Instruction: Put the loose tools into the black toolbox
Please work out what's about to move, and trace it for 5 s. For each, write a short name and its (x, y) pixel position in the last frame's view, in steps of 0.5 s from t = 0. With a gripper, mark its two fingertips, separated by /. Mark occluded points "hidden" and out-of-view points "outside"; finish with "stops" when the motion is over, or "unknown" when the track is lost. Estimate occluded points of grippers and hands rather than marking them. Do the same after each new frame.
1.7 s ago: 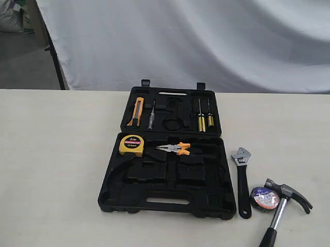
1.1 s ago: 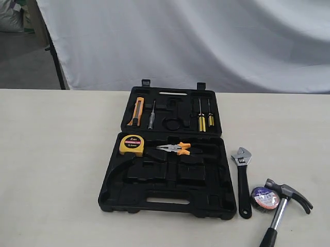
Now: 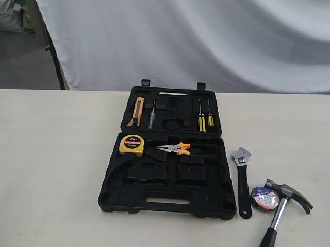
claw hammer with black handle: (280, 213) (280, 213) (280, 213) (280, 213) (282, 211) (289, 206) (297, 201) (298, 202) (298, 201) (301, 192) (304, 184)
roll of electrical tape: (265, 199) (265, 199) (265, 199) (265, 199) (255, 198) (249, 197) stops
adjustable wrench: (243, 182) (243, 182) (243, 182) (243, 182) (235, 182) (229, 181) stops
robot's right gripper: outside outside (284, 195)/(297, 197) (263, 215)/(294, 217) (264, 225)/(284, 223) (301, 196)/(312, 196) (299, 206)/(309, 204) (285, 205)/(321, 199) (281, 190)/(307, 186) (288, 186)/(296, 185) (294, 167)/(302, 166)

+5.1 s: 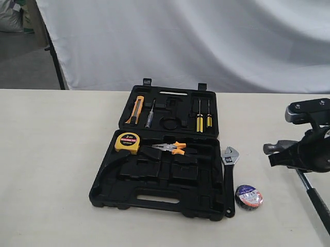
claw hammer with black handle: (304, 182) (241, 166) (183, 156) (155, 170) (153, 178) (152, 179) (153, 178) stops
robot's right gripper: (289, 161)/(297, 160) (208, 120)/(213, 116) (150, 150)/(153, 144) (123, 169)/(125, 162) (122, 180)/(123, 173) (120, 179)/(122, 172) (119, 176)/(122, 166) (120, 176)/(125, 160) (140, 166)/(140, 166) (147, 178)/(147, 178) (150, 183)/(150, 183)

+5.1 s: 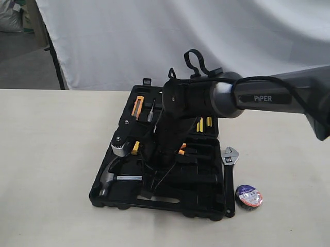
robot's right gripper: (150, 183)/(150, 183) (148, 171)/(148, 171) (155, 179)/(155, 179) (155, 177)/(155, 177) (131, 165)/(131, 165) (134, 172)/(134, 172) (184, 132)/(184, 132) (244, 149)/(244, 149) (243, 159)/(243, 159) (234, 164)/(252, 157) (245, 193)/(266, 182)

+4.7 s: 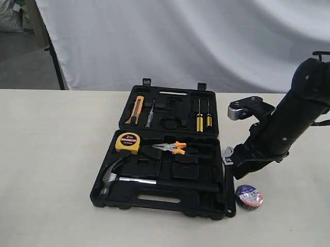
roll of electrical tape: (249, 197) (249, 198) (250, 199) (251, 199) (253, 200) (250, 188) (244, 167) (207, 122) (175, 116) (169, 121) (170, 121)
robot's right gripper: (237, 174)/(257, 164) (242, 197)/(270, 182) (233, 204)/(264, 182) (237, 211)/(266, 186) (246, 205)/(262, 190) (247, 188)/(264, 174) (241, 183)/(260, 171) (204, 105)/(226, 103) (156, 112)/(173, 105) (164, 122)/(180, 115) (163, 122)/(180, 115)

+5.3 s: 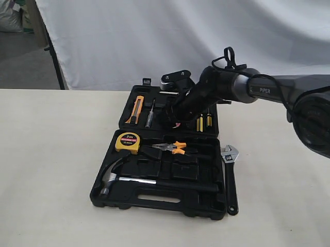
robot's right gripper: (163, 124)/(180, 118) (156, 111)/(184, 102) (169, 110)/(171, 109) (171, 121)/(171, 121) (167, 114)/(167, 114) (165, 116)/(165, 116) (175, 115)/(175, 115) (177, 113)/(177, 113) (167, 121)/(167, 121) (172, 109)/(172, 109) (223, 95)/(223, 95)

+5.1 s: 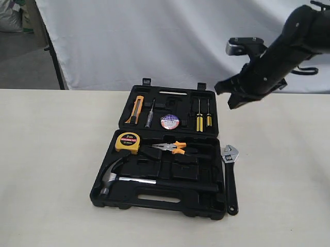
adjustable wrench: (230, 180) (230, 180) (230, 180) (230, 180) (243, 179) (257, 180) (259, 177) (260, 175) (266, 182) (250, 181) (230, 179)
robot's right gripper: (230, 106)/(230, 106) (242, 159)/(242, 159) (230, 166)/(240, 165) (225, 167)/(243, 164) (238, 164)/(255, 161) (248, 163)/(259, 161) (241, 162)/(265, 157) (242, 151)/(266, 150) (244, 149)/(265, 148) (249, 150)/(272, 148) (207, 143)/(227, 137)

